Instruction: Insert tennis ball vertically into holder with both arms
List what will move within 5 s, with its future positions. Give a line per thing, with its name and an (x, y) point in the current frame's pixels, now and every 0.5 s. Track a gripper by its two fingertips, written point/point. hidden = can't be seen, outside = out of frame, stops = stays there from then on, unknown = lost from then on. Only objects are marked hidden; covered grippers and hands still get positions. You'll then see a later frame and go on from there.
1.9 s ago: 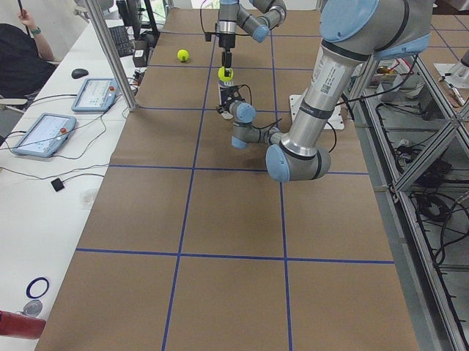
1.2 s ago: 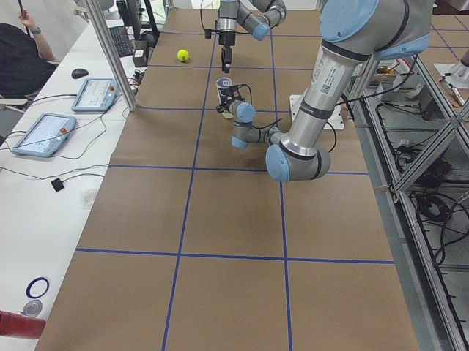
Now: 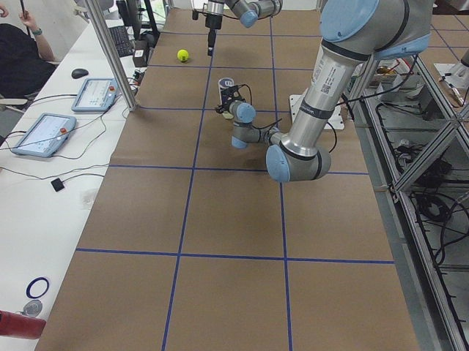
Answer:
yellow tennis ball: (182, 56) (182, 56) (182, 56) (182, 56) (182, 56) (182, 55) (181, 54) (179, 49) (177, 41) (182, 42) (191, 45)
robot's right gripper: (213, 60)/(213, 58) (191, 49)/(192, 44) (181, 45)/(183, 38) (179, 52)/(180, 44) (182, 56)/(183, 47) (185, 60)/(185, 51) (186, 61)/(185, 54) (177, 54)/(176, 48) (177, 45)/(176, 40) (190, 48)/(189, 45) (196, 49)/(195, 46)

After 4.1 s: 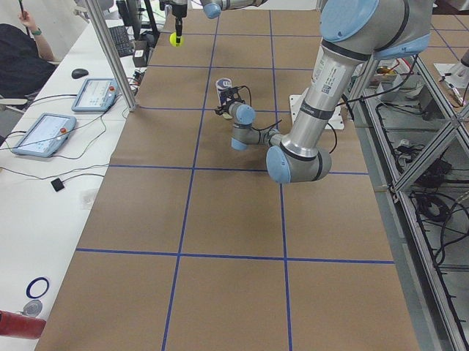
yellow tennis ball: (176, 39) (185, 42) (193, 45) (200, 51) (207, 59) (215, 67) (219, 72) (223, 77) (225, 85) (226, 92) (228, 100)
robot's right gripper: (180, 45)/(180, 41) (192, 49)/(191, 46) (196, 50)/(196, 47) (200, 51)/(200, 48) (208, 61)/(208, 59) (217, 71)/(216, 68) (223, 77)/(222, 74) (225, 79)/(224, 75) (228, 74)/(226, 69) (229, 71)/(228, 67) (230, 70)/(229, 66)

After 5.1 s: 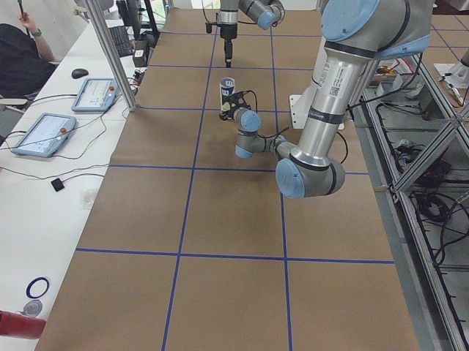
robot's left gripper: (223, 112)/(239, 107) (214, 119)/(231, 113) (191, 131)/(208, 122) (177, 146)/(191, 133) (178, 163)/(191, 147) (166, 182)/(183, 166) (153, 216)/(172, 199) (180, 238)/(192, 216) (184, 241)/(195, 218) (180, 235)/(191, 212) (182, 237)/(192, 214)
robot's right gripper: (229, 70)/(228, 65) (221, 55)/(222, 51) (214, 40)/(215, 35) (215, 25)/(214, 19) (219, 16)/(217, 10) (223, 13)/(221, 7) (226, 13)/(225, 7) (233, 13)/(233, 7) (237, 10)/(236, 5) (234, 4)/outside (234, 4)/outside

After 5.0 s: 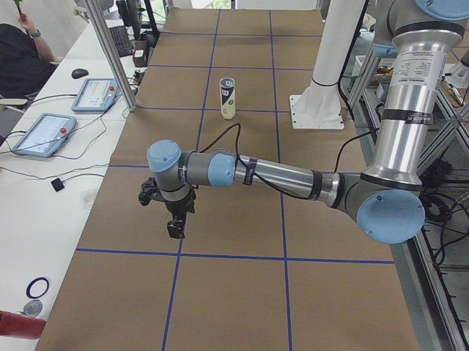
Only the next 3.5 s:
robot's left gripper: (182, 236)/(192, 214) (182, 239)/(191, 216) (190, 254)/(200, 229) (192, 250)/(202, 224) stops

